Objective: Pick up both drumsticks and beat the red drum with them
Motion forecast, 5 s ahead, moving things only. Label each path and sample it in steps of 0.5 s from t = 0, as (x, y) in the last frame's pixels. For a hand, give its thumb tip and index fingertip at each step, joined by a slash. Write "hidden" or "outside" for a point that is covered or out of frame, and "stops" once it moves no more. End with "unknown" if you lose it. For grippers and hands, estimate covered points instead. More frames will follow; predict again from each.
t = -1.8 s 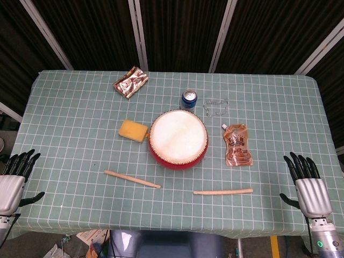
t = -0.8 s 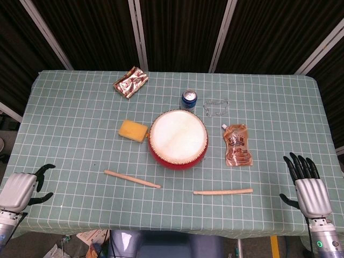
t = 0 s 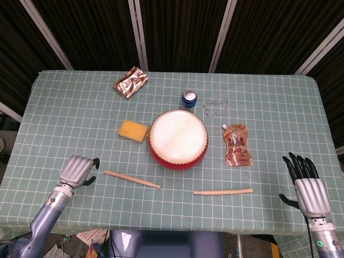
wooden drumstick: (132, 179) (132, 179) (132, 179) (132, 176) (122, 169) (109, 161) (103, 161) (102, 161) (102, 161) (102, 161) (101, 156)
wooden drumstick: (223, 192) (223, 192) (223, 192) (223, 192) (223, 192) (223, 192) (223, 192) (223, 192) (223, 192) (222, 190) (232, 169)
left robot hand: (95, 177)/(97, 168) (110, 177)/(112, 170) (116, 177)/(118, 171) (116, 175)/(116, 170) (103, 169)/(103, 164) (87, 163)/(87, 158) (83, 164)/(82, 158) (82, 164)/(82, 159) (82, 164)/(82, 159) (82, 164)/(81, 159) (80, 159)/(80, 154)
right robot hand: (279, 195)/(283, 156) (279, 195)/(283, 156) (278, 195)/(283, 156) (278, 195)/(283, 156) (270, 197)/(272, 169) (256, 199)/(255, 185) (241, 196)/(240, 186) (239, 194)/(239, 186) (239, 194)/(238, 188) (238, 192)/(238, 187) (251, 174)/(251, 168)

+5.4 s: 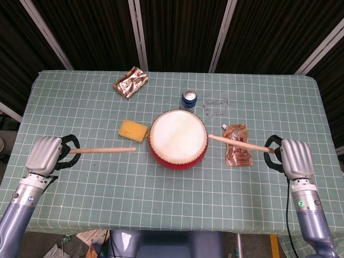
wooden drumstick: (99, 150) (99, 136) (96, 132) (95, 130) (99, 132) (117, 126) (140, 123) (150, 131) (153, 116) (147, 95) (138, 102)
wooden drumstick: (245, 145) (211, 142) (205, 132) (210, 132) (226, 132) (242, 118) (252, 119) (258, 118) (252, 119) (229, 123) (216, 136)
left robot hand: (79, 154)/(78, 148) (79, 140)/(78, 134) (77, 137)/(76, 131) (76, 135)/(75, 129) (80, 136)/(79, 131) (97, 130)/(96, 124) (120, 124)/(120, 118) (131, 131)/(132, 126) (133, 117)/(133, 111) (123, 98)/(122, 92) (115, 104)/(115, 98)
right robot hand: (266, 153)/(266, 147) (231, 147)/(231, 141) (225, 138)/(225, 133) (226, 137)/(227, 132) (241, 137)/(242, 131) (259, 127)/(261, 121) (269, 128)/(271, 123) (275, 128)/(277, 122) (270, 128)/(271, 122) (249, 129)/(249, 123) (233, 139)/(233, 133)

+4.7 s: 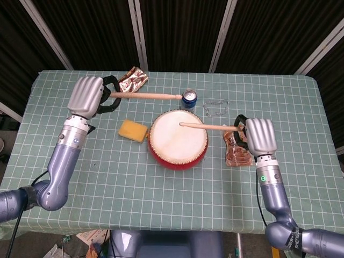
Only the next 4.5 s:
wooden drumstick: (143, 96) (135, 106) (146, 112) (165, 120) (142, 140) (153, 134) (131, 160) (133, 173) (128, 176) (128, 176)
wooden drumstick: (214, 127) (218, 142) (234, 124) (249, 127) (259, 129) (257, 135) (256, 166) (252, 182) stops
left robot hand: (119, 98)/(118, 92) (113, 108)/(113, 102) (123, 112)/(124, 106) (142, 118)/(143, 113) (125, 140)/(126, 135) (131, 134)/(132, 128) (109, 159)/(110, 154) (114, 175)/(114, 170) (110, 178)/(111, 168) (109, 178)/(113, 151)
right robot hand: (235, 132)/(235, 126) (232, 144)/(232, 138) (254, 129)/(255, 124) (269, 133)/(269, 128) (278, 135)/(279, 130) (276, 141)/(277, 135) (275, 171)/(275, 166) (271, 185)/(270, 180) (274, 184)/(271, 178) (276, 185)/(272, 161)

